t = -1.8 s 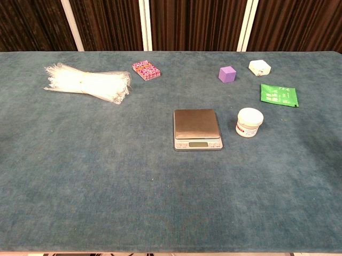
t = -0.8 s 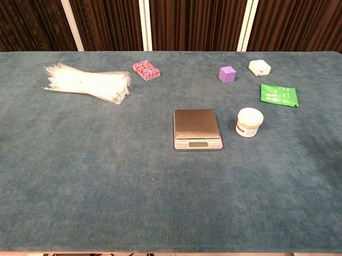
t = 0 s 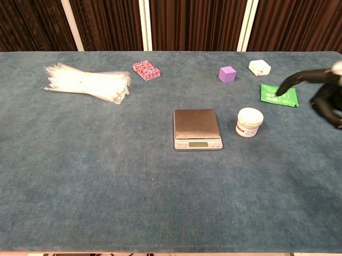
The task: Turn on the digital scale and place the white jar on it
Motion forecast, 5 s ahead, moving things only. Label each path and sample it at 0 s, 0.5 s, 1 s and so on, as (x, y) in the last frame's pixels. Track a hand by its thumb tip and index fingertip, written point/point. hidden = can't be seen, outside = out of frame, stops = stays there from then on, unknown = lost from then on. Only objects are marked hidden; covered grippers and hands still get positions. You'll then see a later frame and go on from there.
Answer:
five-fingered robot hand: (314, 101)/(277, 94) (265, 118)/(228, 106) (226, 132)/(190, 118) (211, 148)/(179, 135) (207, 149)/(176, 138) (209, 151)/(179, 140) (211, 153)/(181, 143) (210, 155)/(180, 144) (208, 156)/(179, 145) (207, 156)/(178, 145) (205, 150)/(177, 142)

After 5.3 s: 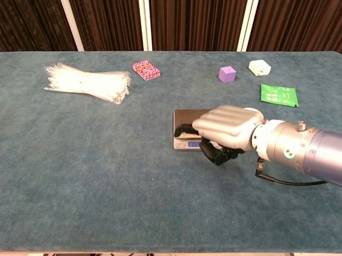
white jar: (249, 122) (249, 122) (249, 122) (249, 122) (249, 123) (245, 122) (223, 113) (197, 114) (192, 115) stops
five-fingered robot hand: (203, 142)/(176, 135) (198, 111)/(173, 87) (225, 116)/(200, 81) (245, 131)/(219, 100) (252, 133)/(230, 108) (244, 130)/(232, 118) (222, 121)/(211, 109) (196, 122)/(185, 110) (192, 123)/(177, 106) (202, 121)/(178, 93) (260, 102)/(234, 61)

